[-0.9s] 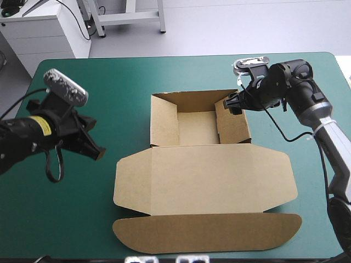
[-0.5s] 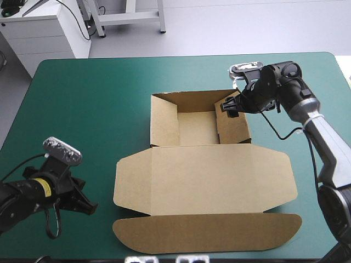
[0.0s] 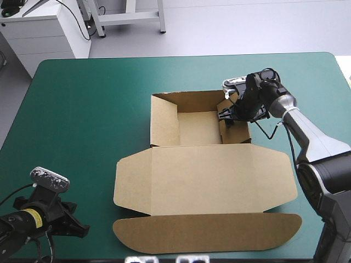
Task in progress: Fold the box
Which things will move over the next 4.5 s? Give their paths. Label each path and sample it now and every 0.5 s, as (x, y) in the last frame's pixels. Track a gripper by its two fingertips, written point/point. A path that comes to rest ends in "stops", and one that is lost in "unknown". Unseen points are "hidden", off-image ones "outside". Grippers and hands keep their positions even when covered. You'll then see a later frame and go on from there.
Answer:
brown cardboard box: (206, 178) (212, 179) (271, 155) (296, 146) (298, 146) stops
left gripper: (87, 230)/(75, 207) (85, 231)/(73, 207) (85, 231)/(73, 207) (85, 231)/(73, 207) (85, 231)/(73, 207) (85, 231)/(73, 207) (85, 231)/(73, 207) (86, 231)/(74, 207) (89, 230)/(79, 206) (95, 233)/(86, 210)
right gripper: (219, 117)/(228, 124) (219, 116)/(224, 118) (299, 100)/(304, 103) (332, 89)/(338, 94) (333, 81)/(340, 89) (332, 72)/(340, 82) (311, 67)/(319, 73) (271, 110)/(278, 99) (273, 199)/(278, 170) (274, 241)/(280, 202)

